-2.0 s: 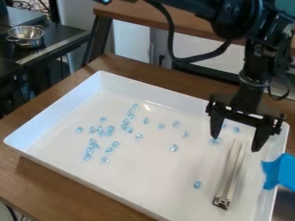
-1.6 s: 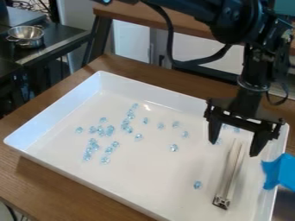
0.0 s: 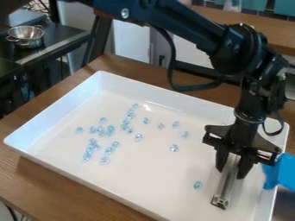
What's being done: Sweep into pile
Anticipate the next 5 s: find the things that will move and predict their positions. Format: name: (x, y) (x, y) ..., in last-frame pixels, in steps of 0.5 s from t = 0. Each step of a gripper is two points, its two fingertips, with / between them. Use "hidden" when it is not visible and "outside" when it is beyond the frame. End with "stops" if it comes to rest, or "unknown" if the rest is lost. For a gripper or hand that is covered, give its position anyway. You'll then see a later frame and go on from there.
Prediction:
silver aluminium bar: (230, 173) (200, 161) (171, 150) (137, 141) (101, 129) (77, 120) (103, 119) (170, 127) (248, 151) (259, 154) (239, 150)
blue crystal beads: (130, 135) (126, 134) (122, 133) (115, 132) (94, 128) (76, 121) stops
black robot gripper: (220, 172)/(240, 179) (192, 160)/(210, 167) (165, 149)/(181, 155) (134, 140)/(149, 145) (99, 126)/(113, 132) (73, 118)/(86, 124) (98, 117)/(113, 122) (163, 124)/(181, 130) (238, 146)/(258, 153) (248, 150)/(269, 157) (228, 148)/(247, 154)

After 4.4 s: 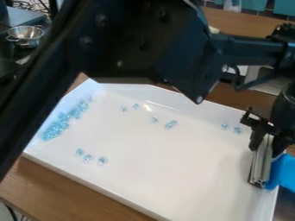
silver aluminium bar: (264, 155) (243, 151) (222, 147) (194, 138) (170, 130) (147, 124) (123, 123) (106, 123) (104, 123) (117, 146) (123, 156)
black robot gripper: (252, 150)/(273, 158) (232, 148)/(251, 155) (212, 146)/(230, 152) (185, 138)/(202, 144) (162, 129)/(179, 134) (140, 123)/(156, 128) (116, 122)/(132, 125) (100, 122)/(116, 125) (100, 121)/(117, 126) (113, 144)/(131, 150) (119, 155)/(135, 161)

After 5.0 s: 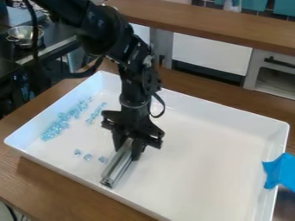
silver aluminium bar: (123, 156) (99, 145) (83, 135) (81, 136) (113, 130) (145, 121) (146, 118) (137, 114) (123, 112) (118, 111) (130, 101)
black robot gripper: (119, 155)/(135, 161) (96, 143)/(111, 149) (80, 132)/(93, 138) (78, 134)/(92, 141) (108, 129)/(123, 134) (137, 121)/(153, 125) (138, 118)/(153, 122) (129, 114)/(145, 117) (115, 114)/(131, 115) (111, 113)/(127, 113) (122, 104)/(138, 104)

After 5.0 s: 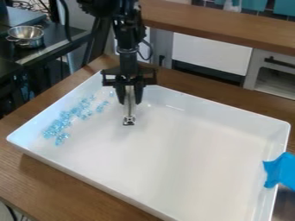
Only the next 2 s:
silver aluminium bar: (130, 101) (131, 102) (122, 104) (113, 107) (105, 109)
black robot gripper: (122, 104)/(138, 104) (123, 105)/(139, 105) (114, 107)/(130, 107) (105, 109)/(122, 109) (97, 111)/(113, 112)

